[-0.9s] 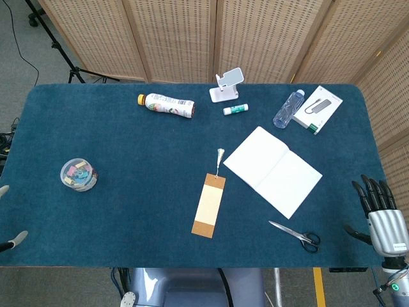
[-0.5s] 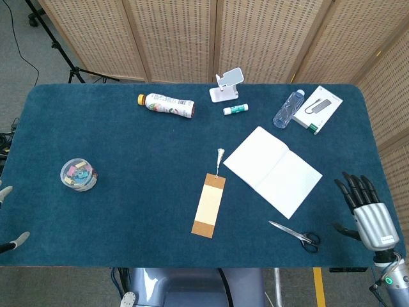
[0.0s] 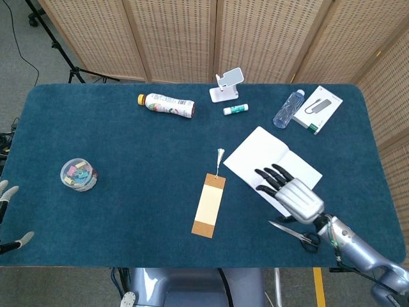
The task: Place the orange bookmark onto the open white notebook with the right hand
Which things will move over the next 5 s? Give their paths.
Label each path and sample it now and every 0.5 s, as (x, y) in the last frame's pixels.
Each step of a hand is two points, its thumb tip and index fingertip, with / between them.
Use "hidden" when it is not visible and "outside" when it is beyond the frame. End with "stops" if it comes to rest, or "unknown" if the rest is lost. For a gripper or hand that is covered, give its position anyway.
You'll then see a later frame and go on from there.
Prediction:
orange bookmark with tassel: (209, 205) (209, 205) (209, 205) (209, 205) (209, 205) (209, 205) (209, 205) (210, 206) (199, 199) (237, 149) (272, 129)
left robot hand: (33, 233)/(18, 187) (32, 233)/(17, 187) (35, 234)/(21, 188) (38, 235)/(27, 189) (40, 235)/(29, 189) (39, 235)/(29, 189) (40, 235)/(29, 189) (40, 236)/(29, 190) (40, 236)/(30, 190) (41, 237)/(31, 190) (43, 238)/(35, 191)
right robot hand: (277, 219)/(256, 188) (214, 205)/(202, 196) (196, 203)/(183, 189) (197, 206)/(182, 193) (200, 207)/(183, 196) (195, 208)/(179, 196) (193, 209)/(178, 198) (192, 210)/(177, 198) (181, 204)/(166, 191) (217, 150)/(206, 133) (251, 128)/(243, 108)

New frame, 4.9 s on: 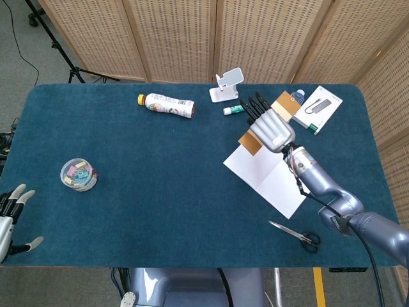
orange bookmark with tassel: (270, 123) (281, 152) (285, 161) (285, 166) (284, 170) (282, 171) (284, 171) (281, 173) stops
right robot hand: (249, 122)/(241, 101) (261, 152)/(251, 137) (265, 160)/(256, 145) (265, 165)/(256, 150) (264, 169)/(255, 155) (262, 170)/(253, 155) (263, 170)/(255, 155) (262, 170)/(254, 156) (261, 167)/(254, 153) (276, 176)/(266, 155) (304, 194)/(292, 161)

